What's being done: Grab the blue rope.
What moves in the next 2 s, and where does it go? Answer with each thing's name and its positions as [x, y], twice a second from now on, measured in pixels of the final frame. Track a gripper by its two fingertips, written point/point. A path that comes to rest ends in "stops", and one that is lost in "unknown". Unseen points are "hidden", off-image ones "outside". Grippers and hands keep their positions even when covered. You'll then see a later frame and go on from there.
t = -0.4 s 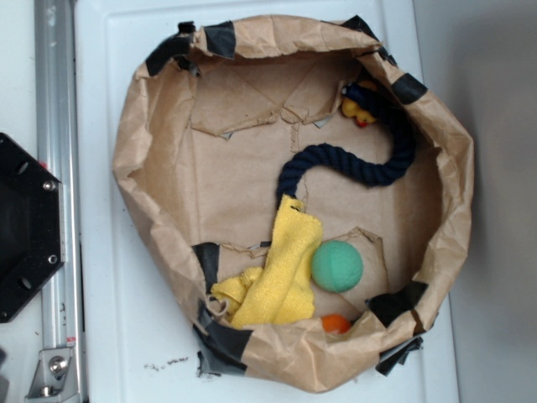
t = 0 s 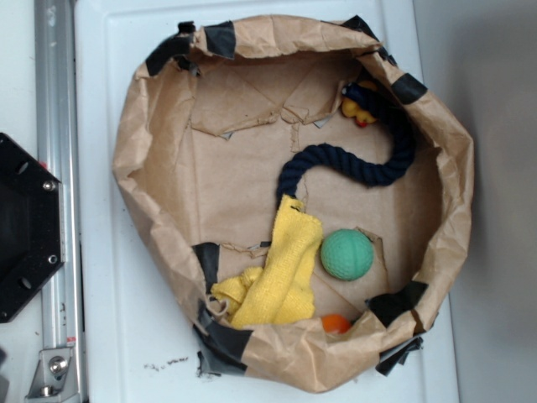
green ball: [347, 254] [347, 254] [347, 249] [349, 236] [350, 223]
black robot gripper: outside [195, 173]/[199, 114] [313, 176]/[318, 118] [341, 175]/[348, 120] [369, 175]/[378, 122]

